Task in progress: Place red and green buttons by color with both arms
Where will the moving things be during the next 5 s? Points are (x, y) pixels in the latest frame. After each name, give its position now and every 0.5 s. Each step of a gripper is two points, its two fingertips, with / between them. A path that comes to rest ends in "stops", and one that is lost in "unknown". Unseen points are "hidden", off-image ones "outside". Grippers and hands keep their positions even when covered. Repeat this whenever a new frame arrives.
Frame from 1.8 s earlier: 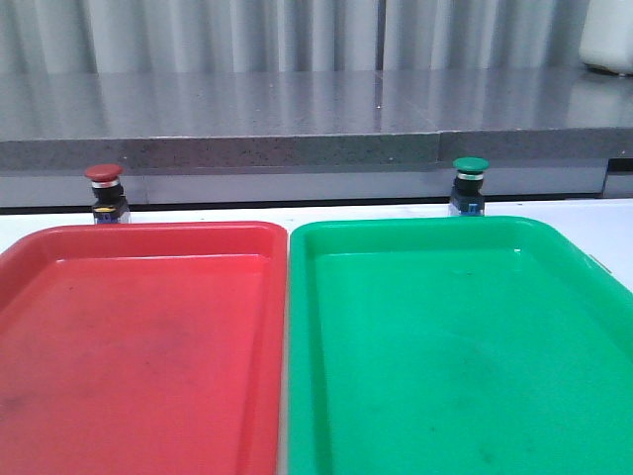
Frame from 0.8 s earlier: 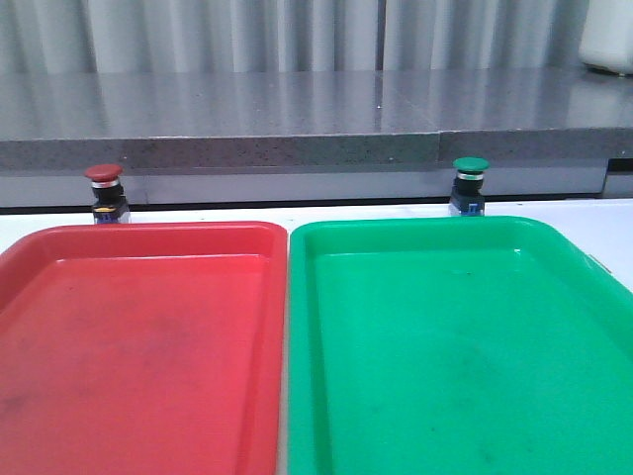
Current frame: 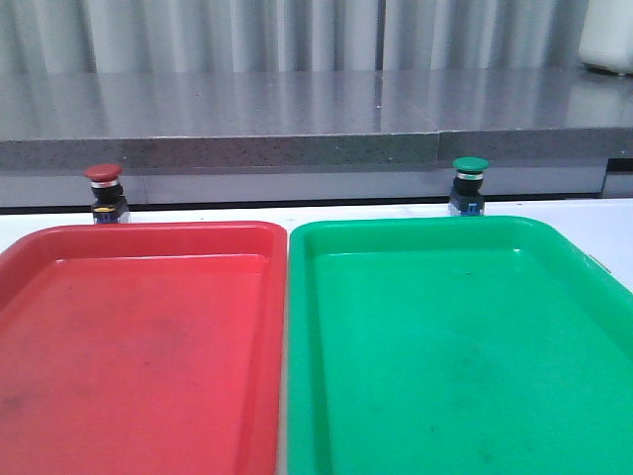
red push button: (108, 197) (108, 197) (108, 197) (108, 197) (108, 197) (104, 187) (95, 168) (93, 166) (85, 281) (89, 311) (93, 316)
left gripper: outside outside outside outside (30, 134)/(104, 133) (64, 179)/(132, 177) (66, 157)/(120, 154) (70, 153)/(118, 147) (60, 261)/(115, 256) (44, 279)/(123, 278) (20, 174)/(74, 175)

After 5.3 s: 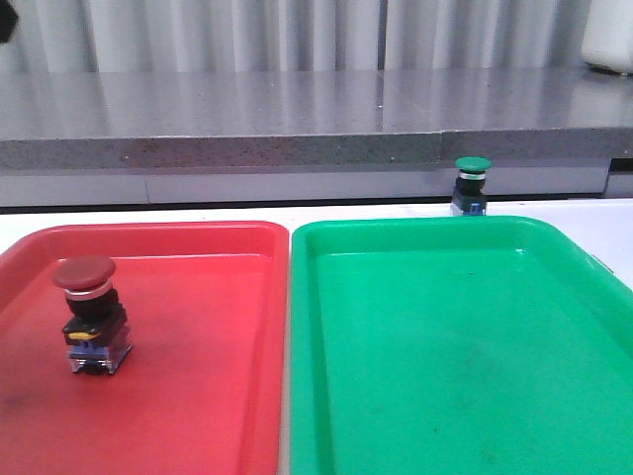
green push button: (469, 189) (469, 189) (469, 189) (469, 189) (469, 189) (469, 189) (469, 189) (472, 187) (473, 209) (471, 248) (469, 287)
right gripper: outside outside outside outside outside outside (439, 187)/(503, 172) (449, 183)/(496, 172) (453, 202)/(490, 191) (448, 239)/(490, 225) (442, 275)/(490, 258)

